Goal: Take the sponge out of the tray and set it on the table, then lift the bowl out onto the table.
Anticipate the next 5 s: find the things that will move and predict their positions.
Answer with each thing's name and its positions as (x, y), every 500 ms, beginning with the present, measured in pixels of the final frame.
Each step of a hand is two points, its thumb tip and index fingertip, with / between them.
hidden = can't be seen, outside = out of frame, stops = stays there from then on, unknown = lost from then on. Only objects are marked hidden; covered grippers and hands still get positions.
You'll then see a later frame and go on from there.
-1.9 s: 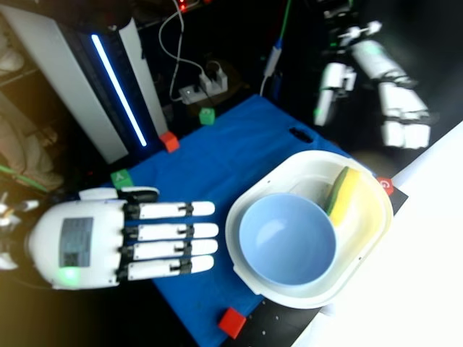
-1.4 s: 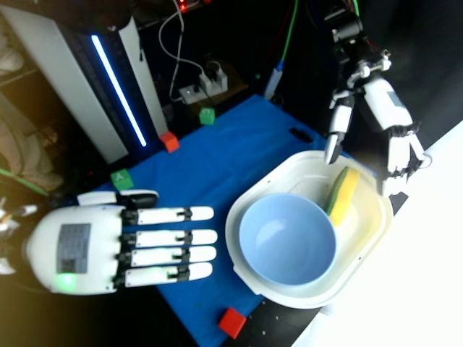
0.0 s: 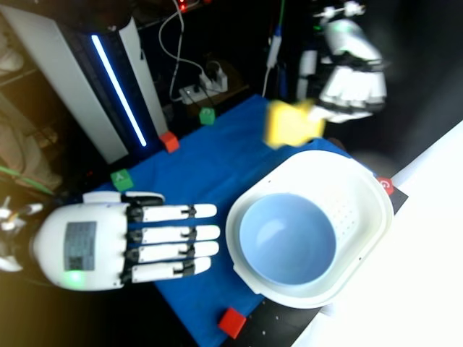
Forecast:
yellow and green sponge: (294, 124) (253, 115) (246, 117) (253, 123) stops
light blue bowl: (287, 239) (287, 239) (287, 239) (287, 239) (287, 239) (287, 239) (287, 239) (292, 241) (297, 244) (301, 247) (296, 251)
left robot hand: (163, 200)/(215, 210) (162, 195)/(214, 210) (162, 193)/(215, 210) (164, 192)/(216, 211) (167, 189)/(224, 206) (177, 187)/(241, 201) (215, 192)/(283, 202) (234, 200)/(290, 211) (249, 210)/(289, 222) (261, 217)/(287, 230) (264, 216)/(284, 225)
right robot hand: (301, 106)/(310, 118) (265, 97)/(265, 112) (256, 98)/(258, 116) (254, 99)/(265, 119) (259, 99)/(297, 113) (264, 99)/(329, 109) (263, 109)/(333, 119) (263, 110)/(333, 115) (263, 109)/(333, 108) (263, 108)/(332, 102) (263, 107)/(333, 100)

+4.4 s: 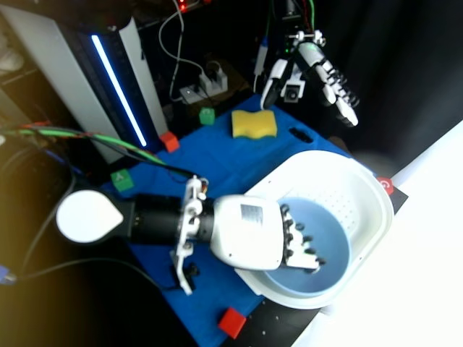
light blue bowl: (302, 247) (297, 250) (292, 254) (292, 258) (284, 242) (277, 241) (243, 168) (228, 155) (210, 160) (206, 160) (203, 160)
white perforated tray: (309, 229) (306, 233) (303, 237) (306, 239) (302, 240) stops
left robot hand: (260, 217)/(288, 231) (263, 216)/(284, 226) (266, 216)/(281, 221) (266, 218)/(281, 224) (266, 204)/(280, 208) (259, 197)/(275, 203) (229, 124)/(233, 134) (208, 121)/(209, 132) (187, 130)/(192, 139) (160, 131)/(180, 144) (133, 132)/(168, 149)
right robot hand: (263, 108)/(332, 103) (263, 107)/(333, 100) (262, 106)/(333, 98) (262, 106)/(333, 98) (261, 106)/(333, 98) (260, 103)/(335, 95) (268, 98)/(344, 85) (270, 96)/(347, 82) (269, 97)/(345, 85) (266, 88)/(343, 77) (264, 79)/(341, 70)

